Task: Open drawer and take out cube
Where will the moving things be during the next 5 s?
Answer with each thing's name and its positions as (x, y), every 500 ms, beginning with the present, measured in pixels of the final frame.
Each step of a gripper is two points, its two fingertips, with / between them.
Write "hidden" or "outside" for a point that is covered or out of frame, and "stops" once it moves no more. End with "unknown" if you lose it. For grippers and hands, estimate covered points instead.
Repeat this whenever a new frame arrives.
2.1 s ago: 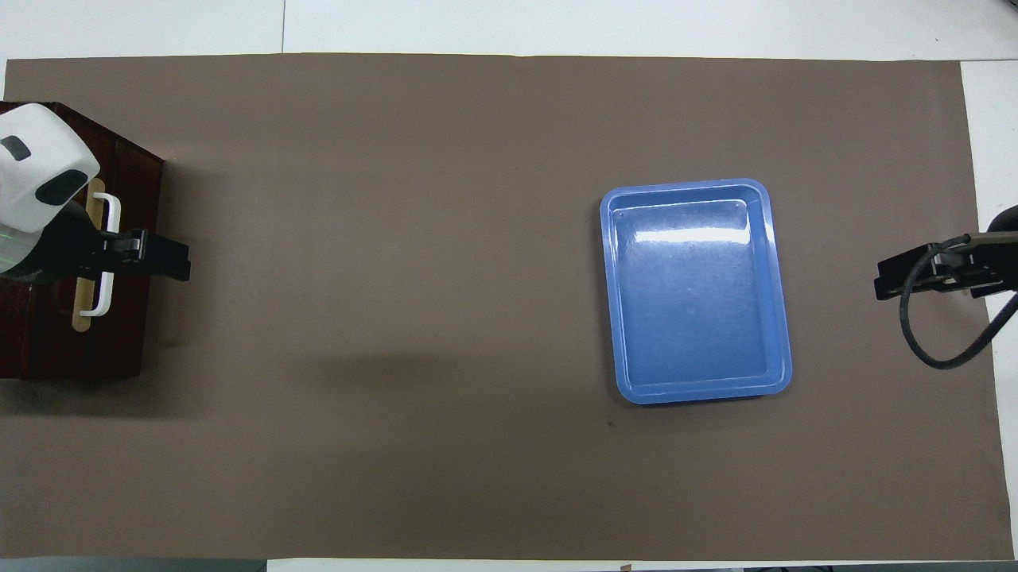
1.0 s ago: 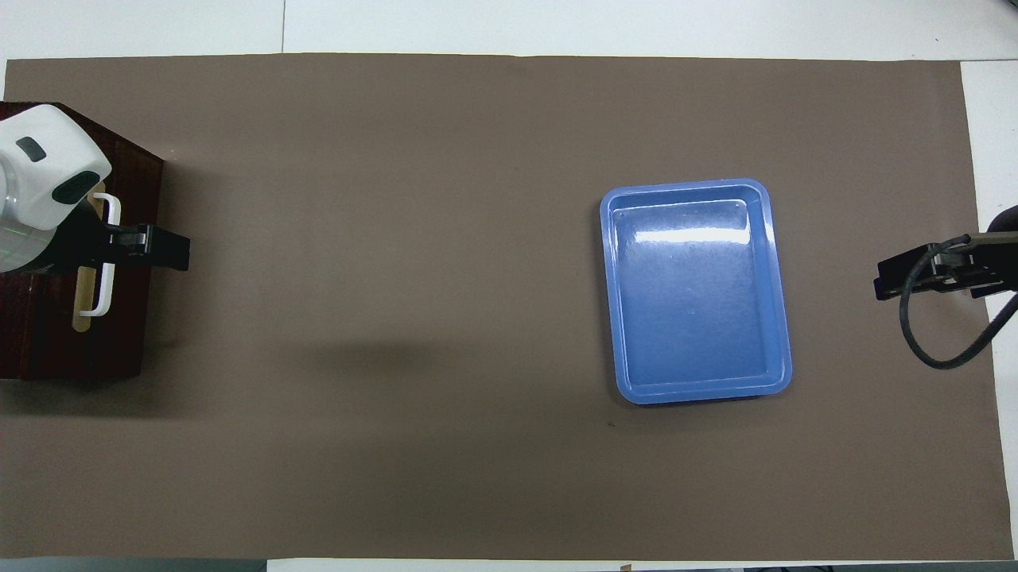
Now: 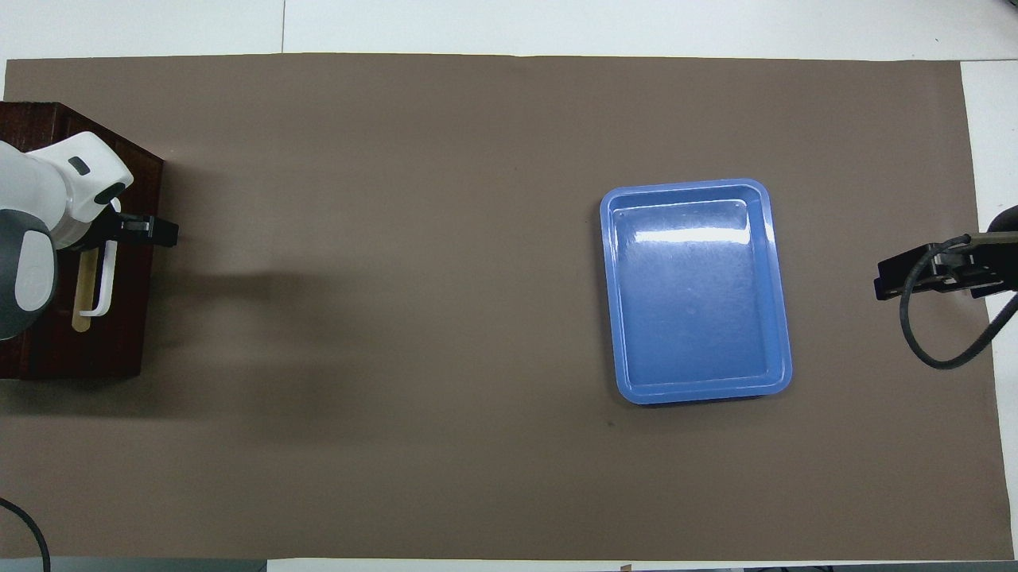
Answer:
wooden drawer with white handle: (44, 248) (45, 248) (67, 247) (102, 246) (115, 246) stops
robot's left gripper: (168, 238)/(99, 233) (178, 253)/(111, 248) (207, 253)/(141, 244) (249, 261)/(186, 246) (256, 260)/(192, 243) (224, 229)/(149, 218) (156, 208)/(82, 243) (83, 200)/(45, 267) (57, 211)/(66, 278) (64, 219)/(94, 277) (77, 221)/(108, 277)

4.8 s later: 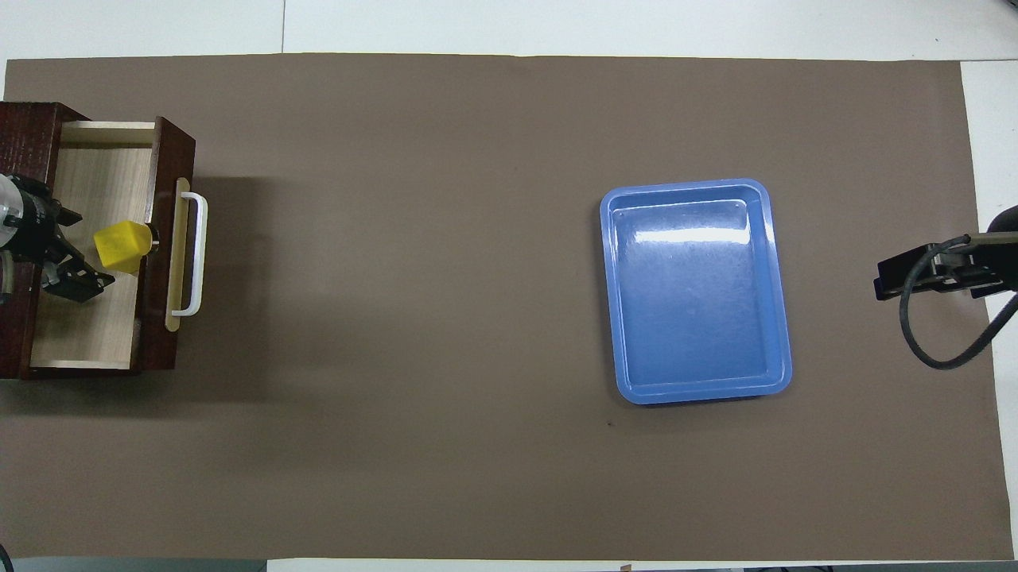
yellow cube: (122, 246) (122, 246) (122, 246) (118, 243) (96, 206) (239, 218) (349, 249) (370, 257) (373, 255) (374, 250) (374, 237)
robot's left gripper: (74, 221)/(105, 278) (86, 227)/(117, 282) (98, 236)/(121, 277) (97, 237)/(114, 268) (46, 190)/(58, 231) (220, 189)/(216, 233) (341, 224)/(331, 264) (351, 233)/(341, 272) (352, 230)/(346, 270) (352, 228)/(349, 269) (350, 217)/(352, 257)
robot's right gripper: (973, 287)/(883, 289) (973, 287)/(883, 289) (973, 287)/(883, 289) (973, 287)/(883, 289) (982, 287)/(892, 288) (982, 288)/(892, 288) (889, 314)/(815, 284) (703, 328)/(660, 265) (535, 315)/(520, 246) (449, 295)/(449, 228) (408, 275)/(412, 207)

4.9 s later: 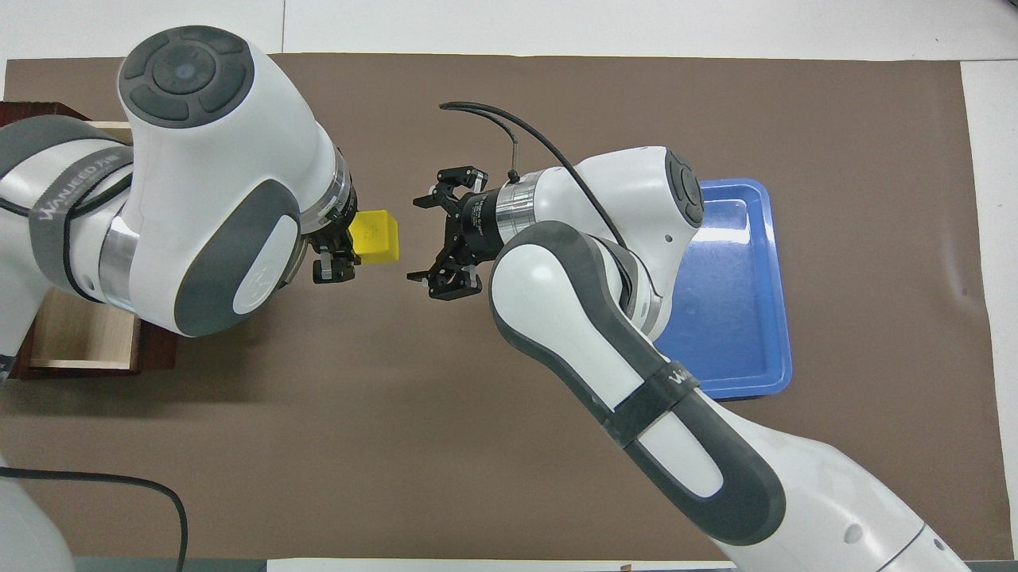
yellow cube: (374, 237) (375, 238) (375, 238) (377, 239) (379, 240) (379, 240) (380, 239) (395, 230) (512, 195) (626, 196) (676, 246)
robot's left gripper: (349, 217)/(351, 257) (350, 217)/(352, 257) (350, 220)/(352, 260) (350, 220)/(352, 260) (354, 222)/(355, 262) (354, 222)/(355, 262) (336, 205)/(340, 265) (290, 197)/(293, 263) (238, 209)/(236, 273) (199, 204)/(190, 268) (176, 202)/(165, 266)
robot's right gripper: (413, 274)/(418, 206) (391, 288)/(391, 219) (389, 290)/(388, 220) (383, 284)/(382, 217) (384, 264)/(383, 220) (384, 263)/(384, 220) (381, 265)/(379, 222) (400, 252)/(398, 209) (491, 207)/(491, 165) (654, 211)/(649, 173) (686, 266)/(678, 229)

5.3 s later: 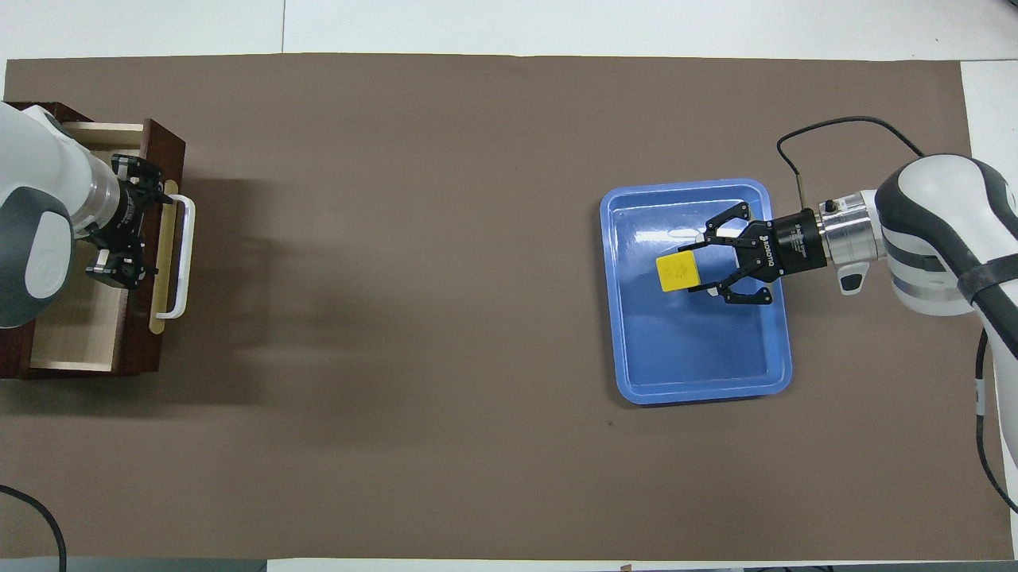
wooden drawer with white handle: (103, 248) (64, 248) (50, 248) stops
yellow cube: (678, 272) (682, 274) (670, 282) (663, 315) (663, 330) (660, 336) (657, 345) stops
robot's left gripper: (164, 202)/(151, 266) (109, 196)/(95, 260) (88, 197)/(73, 261) (84, 193)/(67, 258) (167, 164)/(132, 229) (229, 193)/(158, 233) (167, 231)/(80, 239) (80, 244)/outside (117, 257)/(28, 261) (125, 258)/(37, 260) (133, 259)/(44, 260)
robot's right gripper: (687, 286)/(678, 251) (691, 288)/(682, 254) (680, 296)/(672, 263) (674, 331)/(663, 299) (674, 344)/(662, 311) (671, 351)/(660, 318) (667, 359)/(657, 327) (671, 367)/(657, 324) (679, 369)/(661, 314) (704, 335)/(682, 275) (767, 308)/(729, 250)

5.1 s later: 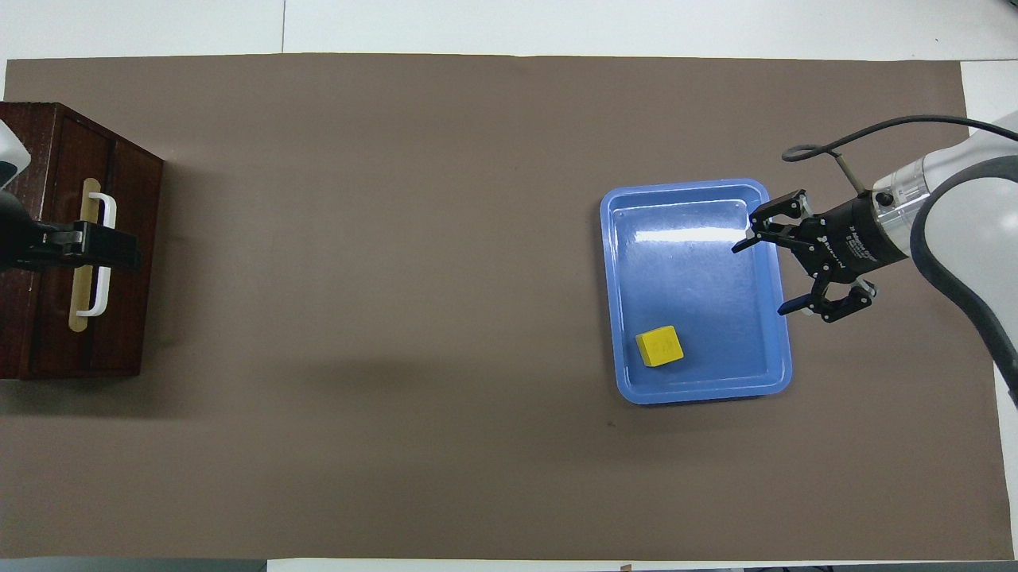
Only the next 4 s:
robot's right gripper: (780, 306)/(737, 250) (857, 280)/(791, 254) (929, 266)/(848, 266) (953, 277)/(869, 287) (949, 253)/(866, 263) (953, 248)/(871, 257) (949, 252)/(868, 260) (961, 266)/(880, 272) (981, 269)/(896, 276)

